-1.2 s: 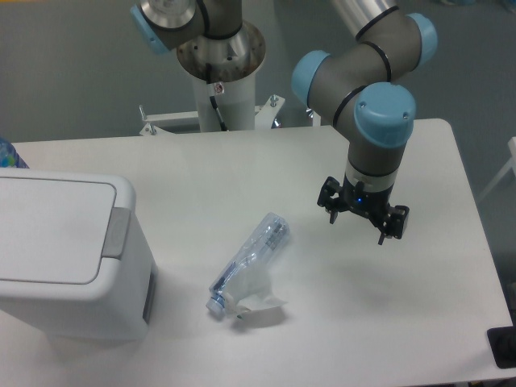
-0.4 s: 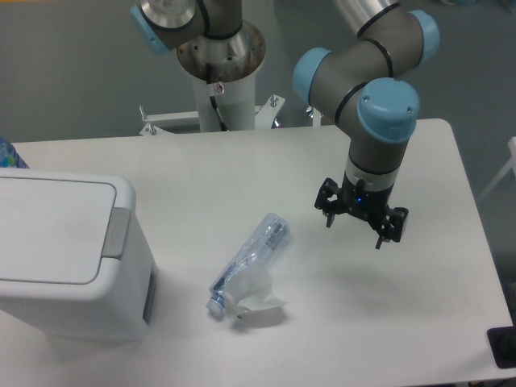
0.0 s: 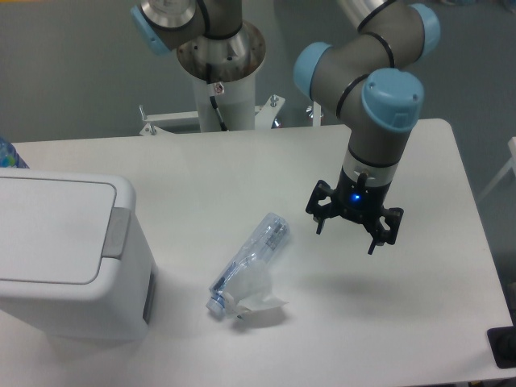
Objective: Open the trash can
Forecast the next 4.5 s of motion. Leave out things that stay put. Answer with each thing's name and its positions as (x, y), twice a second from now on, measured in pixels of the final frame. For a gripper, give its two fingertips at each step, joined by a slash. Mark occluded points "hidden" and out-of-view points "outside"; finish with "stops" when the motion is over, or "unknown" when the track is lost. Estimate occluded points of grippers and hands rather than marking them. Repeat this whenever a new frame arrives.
white trash can lid: (50, 230) (50, 230) (50, 230) (50, 230) (50, 230) (50, 230) (25, 203) (5, 181) hidden hidden
gripper: (364, 259)/(317, 239) (333, 269)/(277, 257) (239, 260)/(178, 242) (172, 256)/(111, 234) (172, 262)/(109, 241) (176, 269)/(115, 249) (177, 271)/(116, 251) (177, 273)/(117, 254) (180, 276)/(116, 256) (295, 286)/(236, 274)

